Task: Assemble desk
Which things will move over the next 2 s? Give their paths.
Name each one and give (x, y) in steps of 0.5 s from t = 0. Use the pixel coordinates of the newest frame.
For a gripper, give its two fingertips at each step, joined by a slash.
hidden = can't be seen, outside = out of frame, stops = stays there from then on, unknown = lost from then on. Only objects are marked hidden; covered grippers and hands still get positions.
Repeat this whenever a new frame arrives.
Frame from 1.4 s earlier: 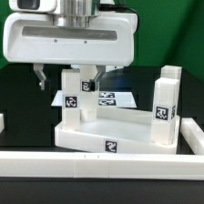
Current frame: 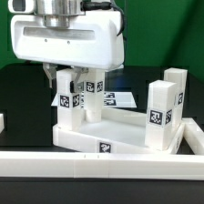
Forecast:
gripper: (60, 89)/(73, 92) (60, 88)/(70, 92) (53, 86)/(73, 93) (30, 81)/(52, 88) (31, 81)/(53, 88)

